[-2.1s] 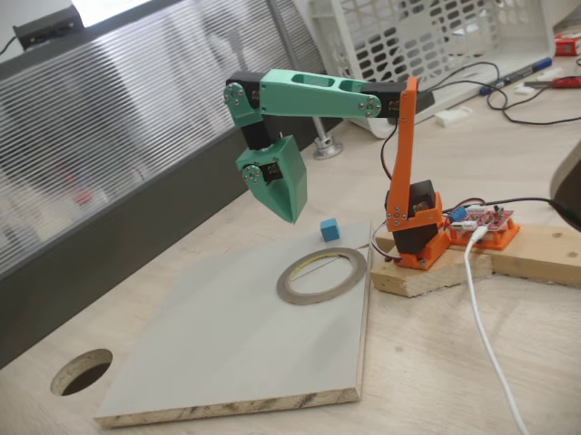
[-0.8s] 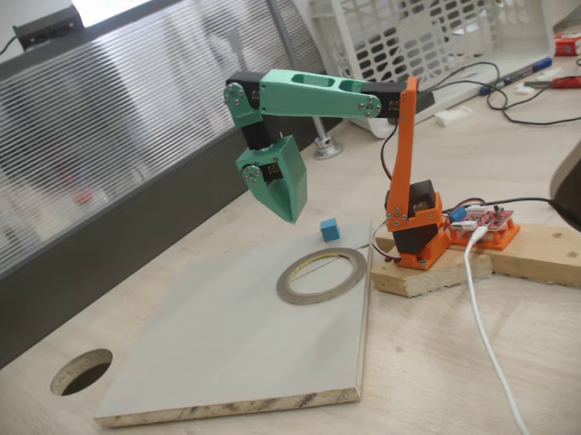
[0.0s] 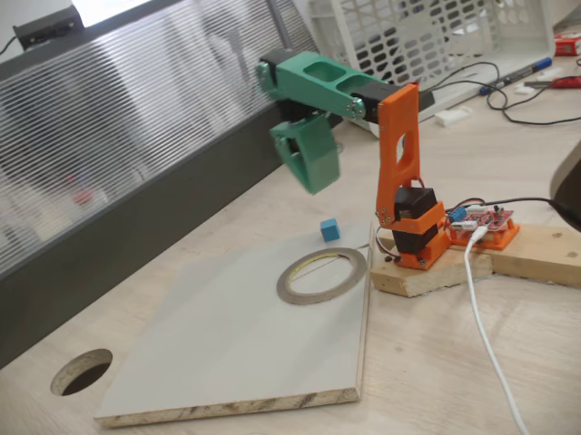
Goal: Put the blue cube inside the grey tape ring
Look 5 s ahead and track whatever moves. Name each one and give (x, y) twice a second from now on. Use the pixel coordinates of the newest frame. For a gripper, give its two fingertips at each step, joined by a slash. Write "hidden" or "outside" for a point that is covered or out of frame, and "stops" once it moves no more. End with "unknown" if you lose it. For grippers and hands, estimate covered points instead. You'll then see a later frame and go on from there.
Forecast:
gripper: (331, 200)/(332, 199) (346, 194)/(346, 193) (320, 216)/(321, 216) (320, 217)/(321, 217) (320, 217)/(320, 217) (323, 218)/(326, 216) (336, 209)/(396, 168) (331, 204)/(400, 157) (343, 226)/(408, 173) (344, 226)/(408, 173) (336, 231)/(401, 183)

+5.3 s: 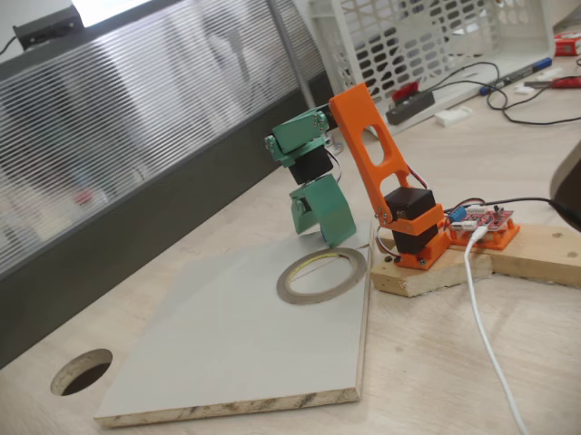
blue cube: (330, 229) (327, 230) (329, 232) (326, 216) (315, 206) (298, 211) (314, 239) (325, 254) (331, 259) (322, 264) (320, 260)
gripper: (338, 237)/(396, 196) (344, 243)/(375, 221) (344, 244)/(366, 228) (336, 236)/(345, 230) (326, 216)/(335, 210) (284, 230)/(292, 224) (314, 261)/(319, 254) (321, 276)/(326, 269) (332, 280)/(337, 273) (324, 285)/(329, 278) (319, 280)/(325, 273)

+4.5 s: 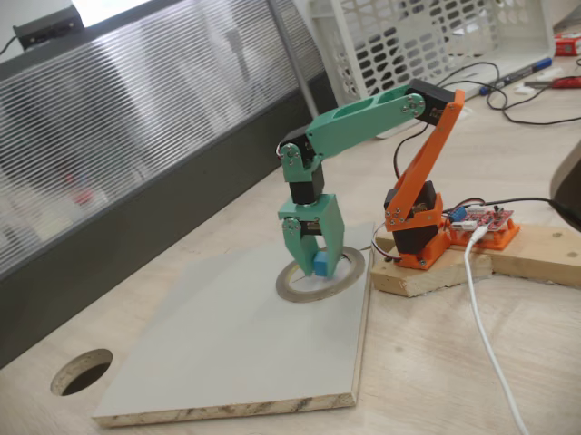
gripper: (324, 285)/(329, 278) (319, 280)/(325, 273) (321, 276)/(327, 270) (321, 276)/(327, 269) (321, 276)/(328, 269) (328, 262)/(370, 216) (316, 247)/(361, 203) (329, 223)/(365, 180) (331, 225)/(356, 196) (331, 227)/(332, 226) (331, 227)/(332, 226)

